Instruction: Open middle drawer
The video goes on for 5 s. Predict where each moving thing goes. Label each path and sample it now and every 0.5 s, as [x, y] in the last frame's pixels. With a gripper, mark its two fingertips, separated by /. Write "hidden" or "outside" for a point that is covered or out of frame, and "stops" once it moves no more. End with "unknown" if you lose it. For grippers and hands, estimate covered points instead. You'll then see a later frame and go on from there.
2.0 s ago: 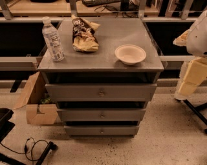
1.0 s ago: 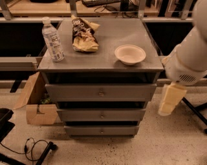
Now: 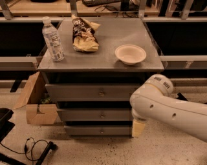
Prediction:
robot gripper: [135, 136]/[136, 102] [134, 137]/[135, 103] [130, 138]/[131, 105] [129, 138]/[130, 106] [129, 137]/[131, 106] [129, 133]/[130, 105] [128, 131]/[130, 105] [129, 126]/[130, 111] [130, 121]/[130, 116] [130, 123]/[130, 119] [131, 123]/[131, 120]

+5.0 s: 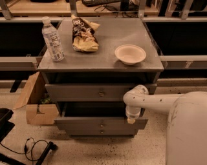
robot gripper: [131, 123]/[131, 120] [130, 126]/[130, 117] [128, 132]/[130, 110] [129, 135]/[131, 107] [133, 142]/[134, 113] [137, 151]/[137, 122] [139, 160]/[139, 127] [141, 156]/[142, 122] [139, 148]/[137, 114] [135, 143]/[132, 109] [132, 141]/[131, 108]

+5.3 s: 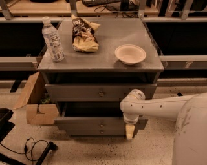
gray drawer with round knob: [101, 117] [101, 117] [101, 117] [101, 118] [101, 120] [101, 121] stops
robot gripper: [129, 139]/[130, 107] [131, 141]/[132, 114] [132, 137]/[132, 119] [133, 132]/[133, 123] [134, 130]/[133, 125] [134, 132]/[134, 128] [134, 133]/[134, 129] [134, 133]/[134, 129] [134, 134]/[134, 129] [133, 141]/[134, 119] [134, 147]/[134, 118]

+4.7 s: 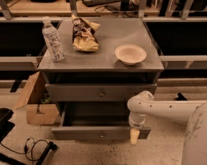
gray drawer with round knob: [101, 122] [101, 122] [101, 123] [101, 125] [101, 126] [101, 128] [101, 128] stops
robot gripper: [133, 144]/[134, 116] [134, 149]/[135, 119] [136, 155]/[136, 130] [137, 148]/[136, 135] [137, 145]/[137, 139] [137, 146]/[137, 141] [137, 147]/[137, 143] [137, 147]/[137, 144] stops

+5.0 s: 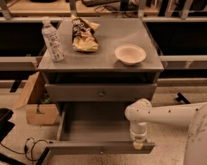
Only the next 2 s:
robot gripper: [138, 149]/[137, 145] [138, 149]/[137, 145] [138, 149]/[137, 145] [138, 152]/[137, 142] [137, 162]/[137, 131]

